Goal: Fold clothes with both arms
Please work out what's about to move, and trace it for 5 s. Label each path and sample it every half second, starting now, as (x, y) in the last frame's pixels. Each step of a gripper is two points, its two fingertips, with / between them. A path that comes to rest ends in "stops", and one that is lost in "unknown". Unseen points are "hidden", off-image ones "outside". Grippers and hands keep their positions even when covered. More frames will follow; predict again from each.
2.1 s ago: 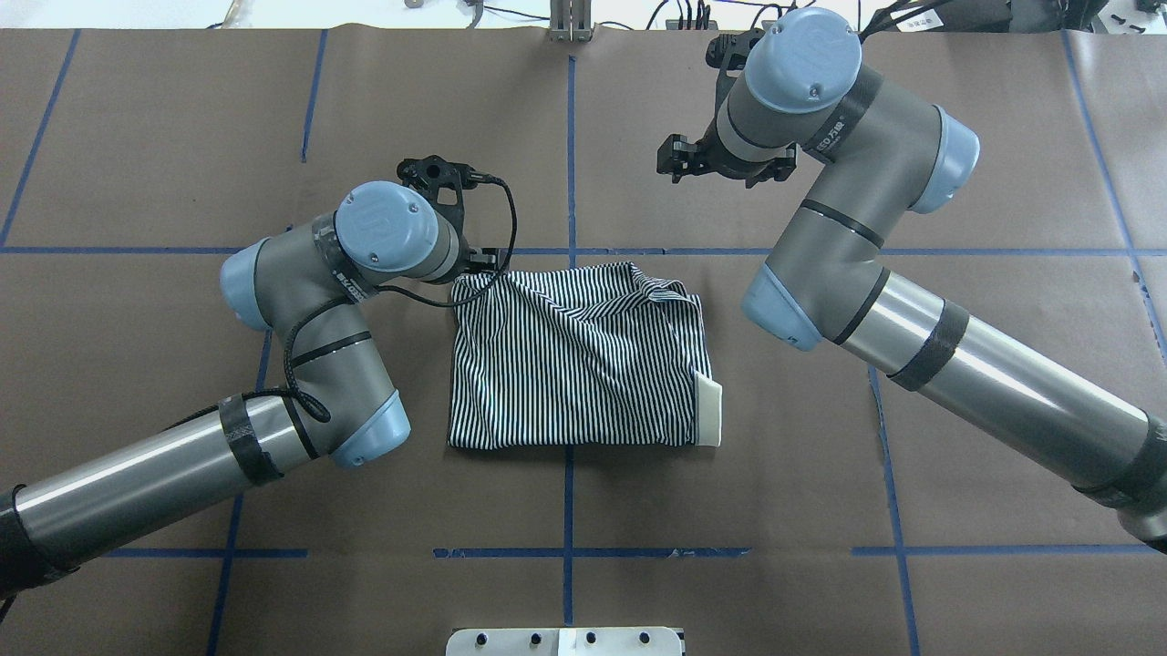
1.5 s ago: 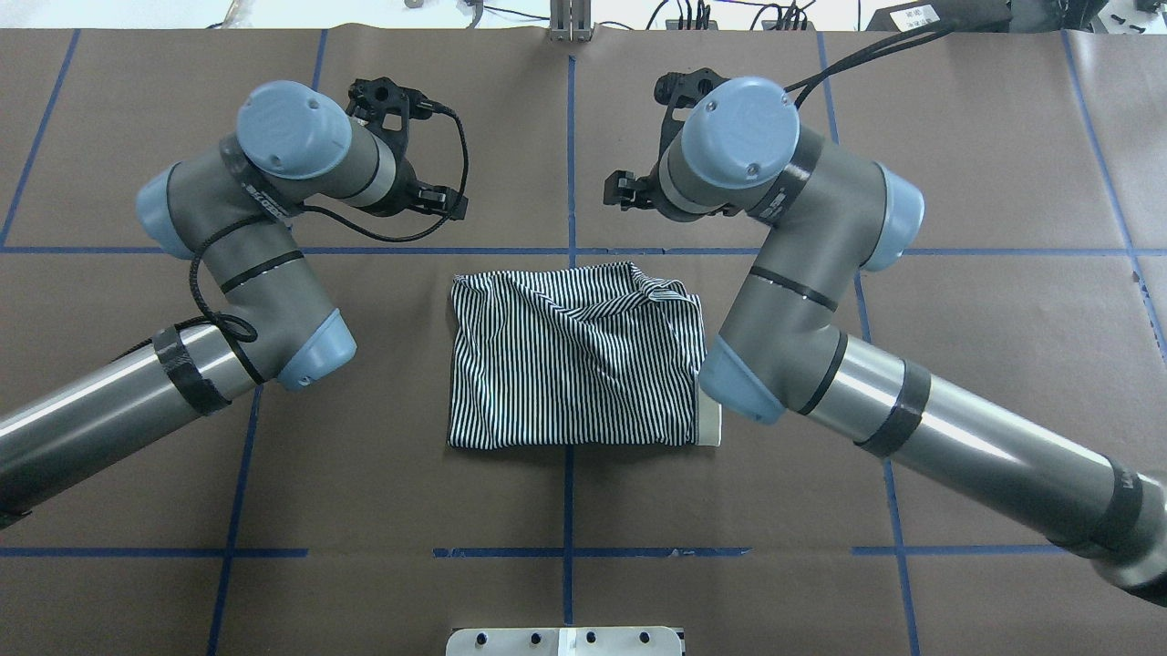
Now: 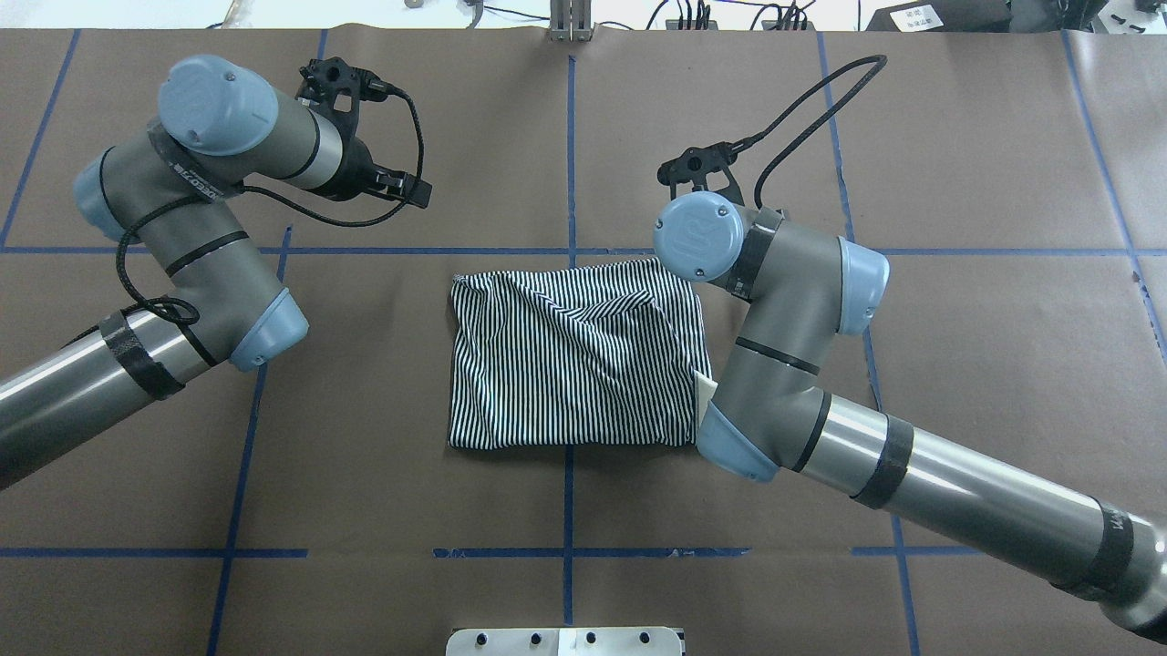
robot's left gripper: (365, 186)/(424, 200) (366, 184)/(425, 199) (369, 181)/(429, 197) (369, 184)/(429, 199) (370, 186)/(430, 201) (370, 186)/(430, 201) (371, 186)/(430, 201) (335, 182)/(397, 199) (93, 121)/(162, 162) outside outside
robot's right gripper: (698, 252)/(761, 232) (663, 238)/(729, 223) (651, 272)/(724, 266) (631, 358)/(704, 362) (639, 386)/(709, 389) (641, 399)/(709, 400) (637, 382)/(706, 384) (715, 274)/(790, 270) (965, 213)/(1041, 193) outside outside

